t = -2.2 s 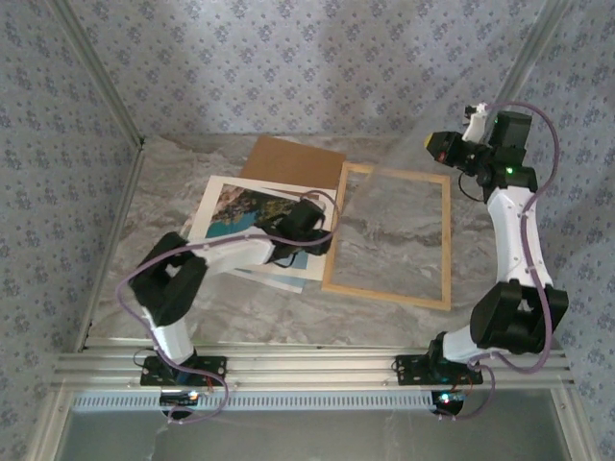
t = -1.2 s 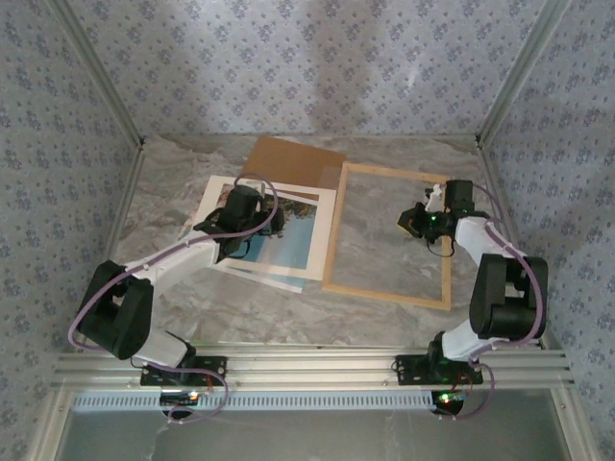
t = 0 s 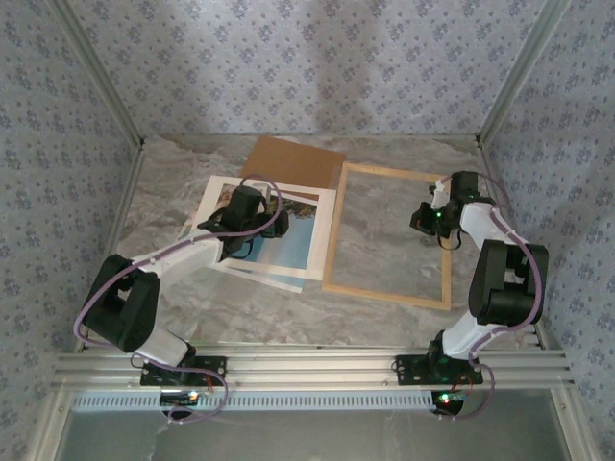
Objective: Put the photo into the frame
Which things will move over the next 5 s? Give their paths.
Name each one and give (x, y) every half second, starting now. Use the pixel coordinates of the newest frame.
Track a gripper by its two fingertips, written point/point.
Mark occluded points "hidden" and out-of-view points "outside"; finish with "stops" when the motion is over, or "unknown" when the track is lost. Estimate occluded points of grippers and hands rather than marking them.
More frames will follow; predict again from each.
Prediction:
robot's right gripper: (411, 224)/(411, 225) (413, 221)/(414, 221) (415, 222)/(415, 222) (416, 221)/(416, 221) (417, 222)/(418, 222) (425, 224)/(425, 224) (430, 221)/(430, 221) stops

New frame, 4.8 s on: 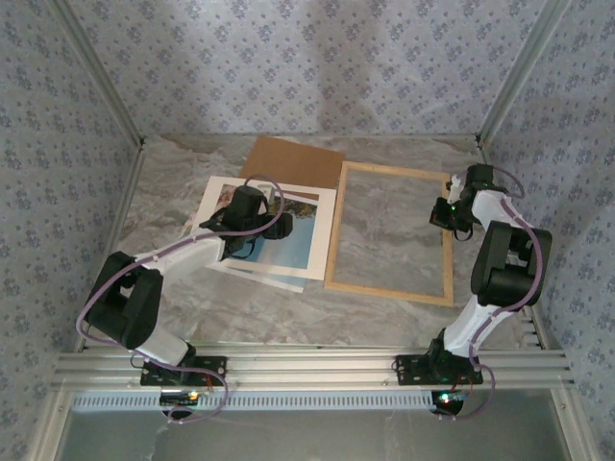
clear glazing sheet: (393, 231) (393, 231) (393, 231) (392, 231) (392, 231) (392, 231) (392, 231) (392, 231) (392, 231) (403, 231) (409, 231)
wooden picture frame: (393, 231) (393, 231) (393, 232) (392, 232) (392, 232) (392, 232) (392, 232) (392, 232) (392, 232) (403, 232) (409, 231)
robot's left gripper: (266, 220)/(288, 221) (266, 220)/(288, 221) (266, 220)/(288, 221) (266, 219)/(289, 220) (267, 219)/(289, 220) (267, 219)/(289, 220) (267, 219)/(289, 220) (257, 220)/(280, 219) (232, 219)/(254, 212) (231, 222)/(253, 215) (236, 219)/(257, 212)
robot's right gripper: (432, 222)/(432, 222) (432, 222)/(432, 222) (432, 223)/(432, 223) (427, 223)/(433, 226) (428, 222)/(440, 228) (435, 219)/(450, 225) (416, 203)/(435, 208) (351, 210)/(371, 210) (304, 225)/(321, 224) (322, 227)/(339, 227) (322, 213)/(341, 214)

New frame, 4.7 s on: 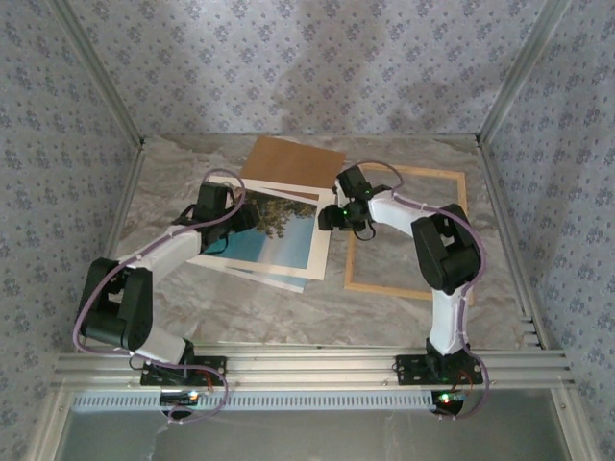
robot's left gripper: (232, 221)/(253, 214) (240, 218)/(261, 211) (226, 210)/(246, 203) (204, 208)/(223, 197) stops
robot's right gripper: (323, 225)/(341, 226) (322, 206)/(341, 208) (322, 204)/(339, 208) (320, 201)/(334, 206) (317, 199)/(329, 204) (318, 197)/(329, 202) (318, 196)/(328, 200) (320, 200)/(329, 203) (322, 196)/(329, 198) (323, 198)/(328, 199) (324, 197)/(324, 197)

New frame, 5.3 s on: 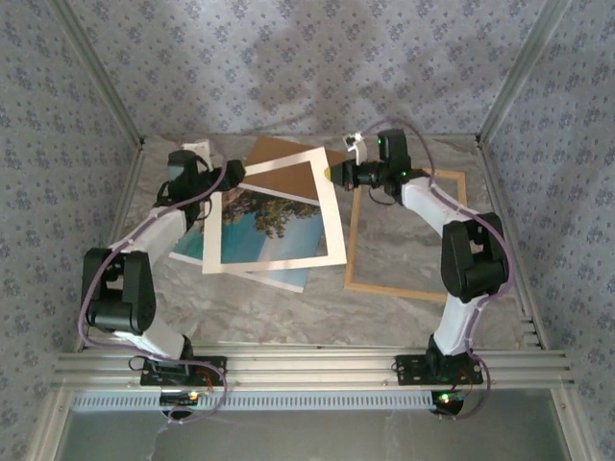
white mat border: (272, 213) (280, 235) (284, 243) (293, 240) (295, 225) (295, 212) (296, 207) (293, 199) (299, 194) (347, 197) (382, 203)
robot's left gripper: (220, 170)/(240, 165) (270, 145)/(282, 166) (298, 168)/(300, 176) (300, 171)/(300, 172) (295, 153)/(295, 153) (292, 141)/(293, 141) (289, 135)/(290, 135) (276, 124)/(276, 124) (271, 126)/(272, 127) (247, 133)/(266, 136) (237, 137)/(258, 142)
robot's right gripper: (325, 174)/(325, 174) (327, 175)/(327, 174) (325, 178)/(325, 178) (327, 172)/(331, 166) (368, 171)/(392, 167) (345, 213)/(366, 214) (323, 223)/(337, 224) (330, 217)/(337, 217) (342, 211)/(342, 211) (378, 192)/(378, 192) (423, 193)/(423, 193)

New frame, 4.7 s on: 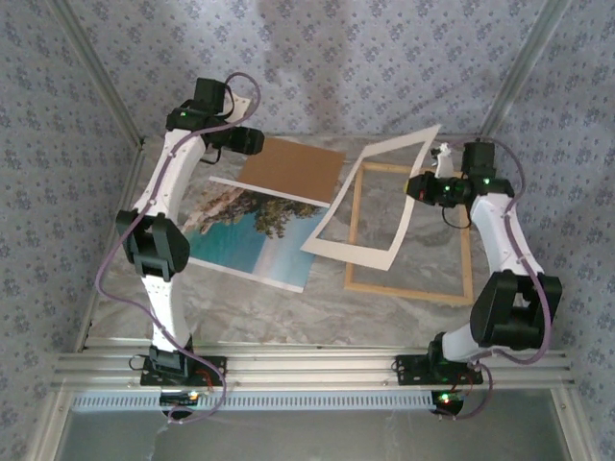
white mat border: (373, 199) (388, 206) (404, 214) (414, 216) (414, 216) (412, 220) (411, 224) (409, 230) stops
robot's left gripper: (239, 139)/(259, 144) (236, 134)/(258, 140) (237, 134)/(258, 140) (242, 135)/(264, 141) (244, 136)/(266, 142) (246, 136)/(267, 142) (246, 137)/(268, 143) (251, 148)/(272, 154) (250, 169)/(271, 169) stops
robot's right gripper: (404, 189)/(404, 189) (436, 194)/(437, 194) (453, 205)/(453, 205) (458, 200)/(458, 200) (456, 200)/(456, 200) (453, 209)/(457, 211) (448, 212)/(460, 217) (456, 209)/(472, 213) (424, 184)/(446, 189) (428, 175)/(449, 181) (430, 181)/(449, 186)

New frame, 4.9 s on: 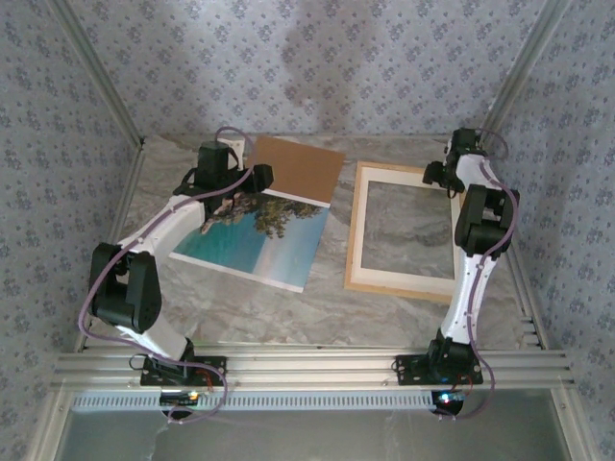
brown backing board: (289, 182) (289, 182) (289, 182) (289, 182) (289, 182) (289, 182) (287, 181) (281, 179) (276, 178) (271, 176) (269, 176)
robot's left gripper: (250, 174)/(270, 172) (250, 180)/(270, 179) (234, 200)/(256, 196) (228, 216)/(250, 210) (215, 219)/(237, 210) (197, 215)/(217, 202) (192, 226)/(211, 213) (201, 248)/(218, 234) (237, 268)/(254, 258) (228, 208)/(247, 200) (234, 189)/(253, 182)
robot's right gripper: (429, 180)/(449, 186) (430, 185)/(450, 191) (433, 193)/(458, 203) (430, 232)/(455, 244) (407, 209)/(434, 215) (296, 225)/(320, 223) (289, 235)/(311, 234) (288, 216)/(310, 216) (273, 202)/(294, 203) (300, 218)/(323, 217) (311, 244)/(334, 245)

